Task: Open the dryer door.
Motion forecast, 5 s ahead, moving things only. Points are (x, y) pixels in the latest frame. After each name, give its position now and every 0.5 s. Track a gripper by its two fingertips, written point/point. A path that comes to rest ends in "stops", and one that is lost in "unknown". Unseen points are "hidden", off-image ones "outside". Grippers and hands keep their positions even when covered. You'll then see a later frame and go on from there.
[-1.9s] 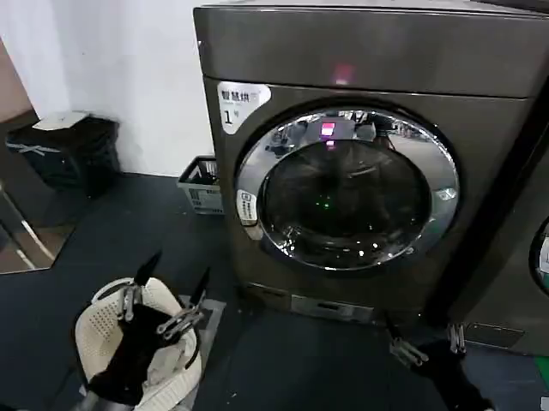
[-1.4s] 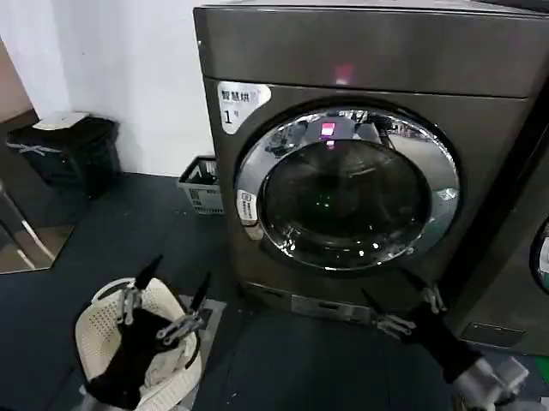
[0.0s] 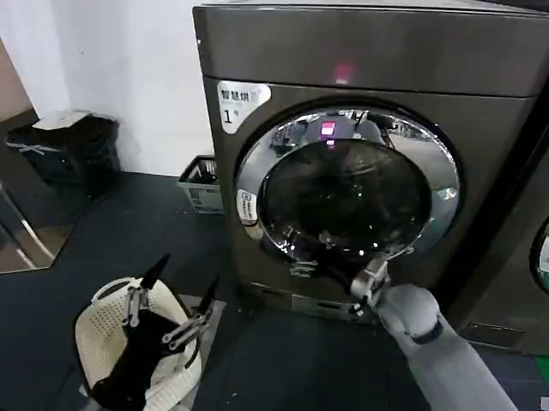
round chrome-rimmed glass dryer door: (347, 189) (347, 189) (347, 189) (346, 193) (344, 205) (348, 229) (360, 254) (361, 256) (372, 264) (416, 279) (468, 296)
robot's left gripper: (162, 251)/(207, 268) (160, 252)/(205, 268) (159, 252)/(204, 267) (150, 244)/(192, 255) (143, 229)/(178, 239) (160, 216)/(187, 225) (208, 221)/(228, 234) (263, 234)/(280, 253) (308, 251)/(324, 277) (346, 273)/(362, 305) (395, 285)/(412, 320)
robot's right gripper: (267, 232)/(288, 211) (244, 223)/(264, 202) (234, 215)/(254, 196) (234, 229)/(250, 207) (243, 281)/(250, 250) (275, 339)/(270, 296) (319, 356)/(310, 309) (383, 319)/(383, 279) (477, 265)/(500, 241) outside outside

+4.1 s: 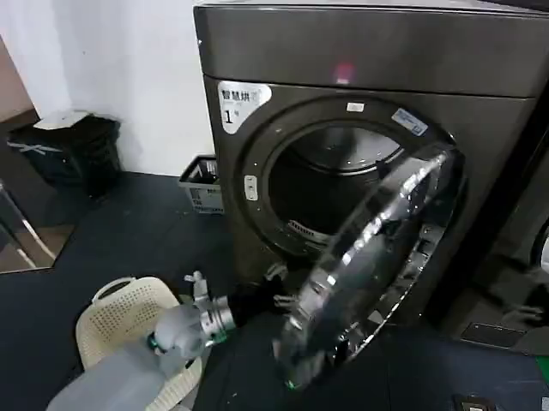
round chrome-rimmed glass dryer door: (374, 265) (426, 283) (476, 296) (511, 295) (525, 291) (530, 289) stops
robot's left gripper: (315, 256)/(330, 283) (354, 276)/(370, 308) (405, 285)/(423, 322) (461, 298)/(483, 339) (508, 294)/(534, 336) (537, 283)/outside (535, 267)/outside (473, 233)/(503, 271) (377, 236)/(398, 271) (285, 257)/(298, 291) (208, 281)/(216, 317)
robot's right gripper: (503, 257)/(532, 236) outside outside outside stops

